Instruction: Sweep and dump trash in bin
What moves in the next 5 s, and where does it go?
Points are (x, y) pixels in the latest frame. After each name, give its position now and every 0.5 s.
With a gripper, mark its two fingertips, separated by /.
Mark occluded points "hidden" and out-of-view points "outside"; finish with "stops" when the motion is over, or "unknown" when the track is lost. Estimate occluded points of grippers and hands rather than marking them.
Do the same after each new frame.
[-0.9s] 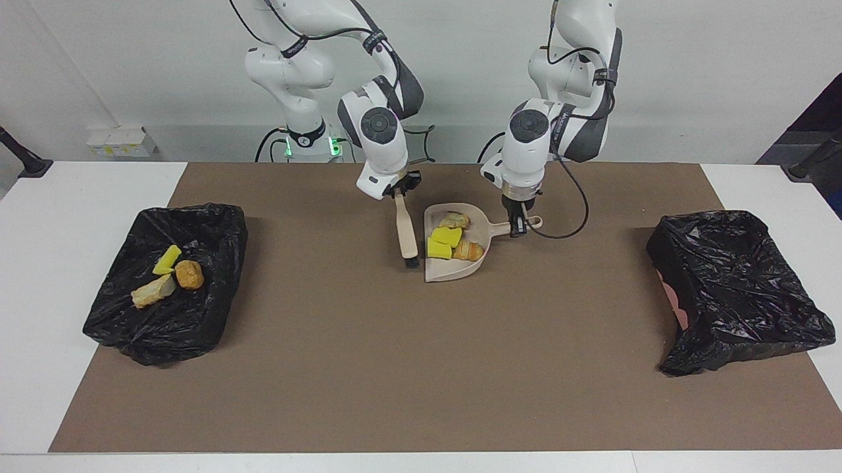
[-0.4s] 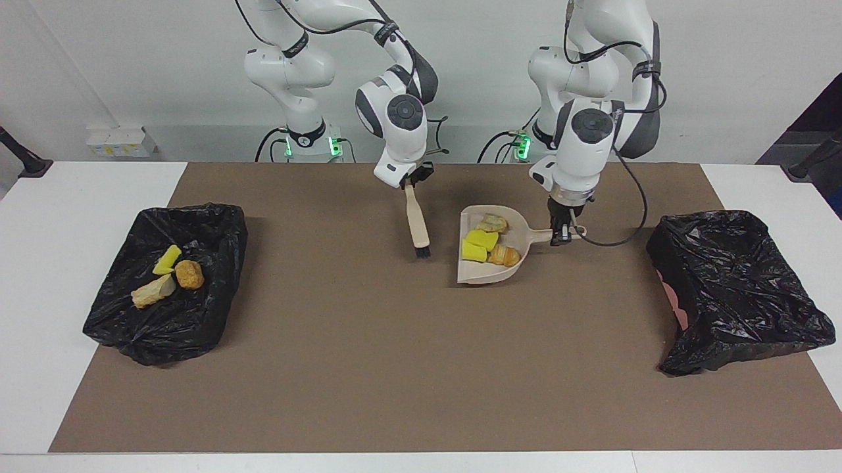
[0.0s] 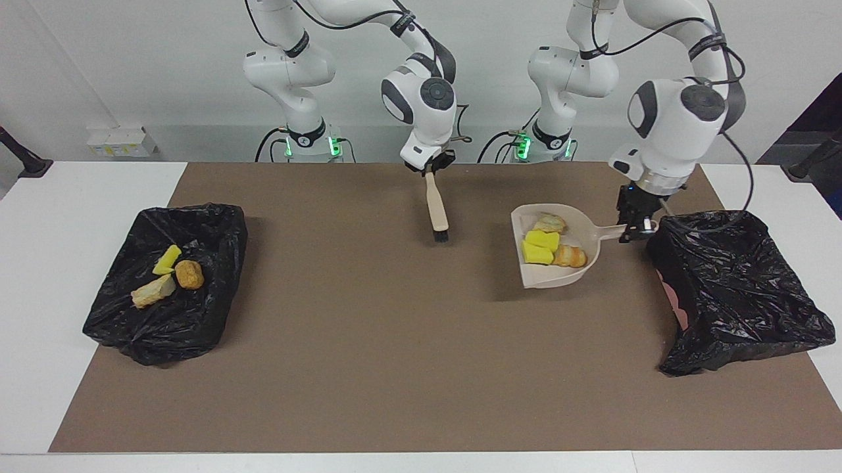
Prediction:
beige hand brush with black bristles: (435, 204) (448, 192) stops
beige dustpan: (556, 244) (649, 246) (743, 234) (778, 251) (796, 251) (782, 245) (740, 240) (646, 255) (551, 275) (483, 309) (458, 318)
yellow sponge piece: (542, 240) (636, 240) (728, 230) (756, 248) (735, 264) hidden hidden (724, 269) stops
yellow sponge piece: (537, 254) (636, 256) (727, 246) (758, 267) (744, 286) hidden hidden (734, 292) stops
golden striped pastry: (568, 256) (667, 255) (765, 243) (798, 256) (770, 273) (754, 280) stops
pale bread chunk: (549, 223) (636, 223) (726, 213) (746, 228) (725, 237) hidden hidden (730, 243) stops
robot's left gripper: (616, 231)/(620, 241) (713, 221)/(722, 231) (815, 205)/(826, 215) outside outside outside (830, 174)/outside (689, 198)/(703, 206) (575, 211)/(589, 216) (475, 251)/(488, 253) (452, 256)/(464, 258)
robot's right gripper: (423, 176)/(431, 175) (440, 167)/(448, 166) (437, 168)/(455, 167) (420, 170)/(454, 171) (368, 177)/(408, 174) (328, 178)/(370, 174) (255, 183)/(302, 177) (185, 177)/(234, 176) (175, 155)/(223, 159) (186, 161)/(233, 163) (191, 160)/(238, 162)

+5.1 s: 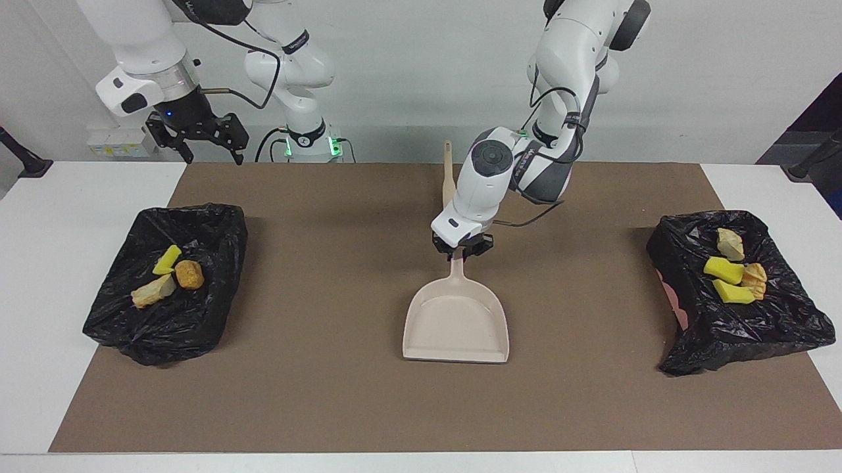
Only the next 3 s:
robot's left gripper: (450, 260)/(462, 260) (442, 267)/(460, 267) (471, 251)/(509, 250) (572, 206)/(616, 208) (647, 159)/(695, 165) (663, 158)/(712, 164) (664, 156)/(713, 161)
robot's right gripper: (191, 160)/(238, 162) (191, 160)/(238, 162) (191, 160)/(238, 162) (191, 160)/(237, 162) (184, 158)/(230, 160) (173, 155)/(218, 159) (170, 152)/(215, 156)

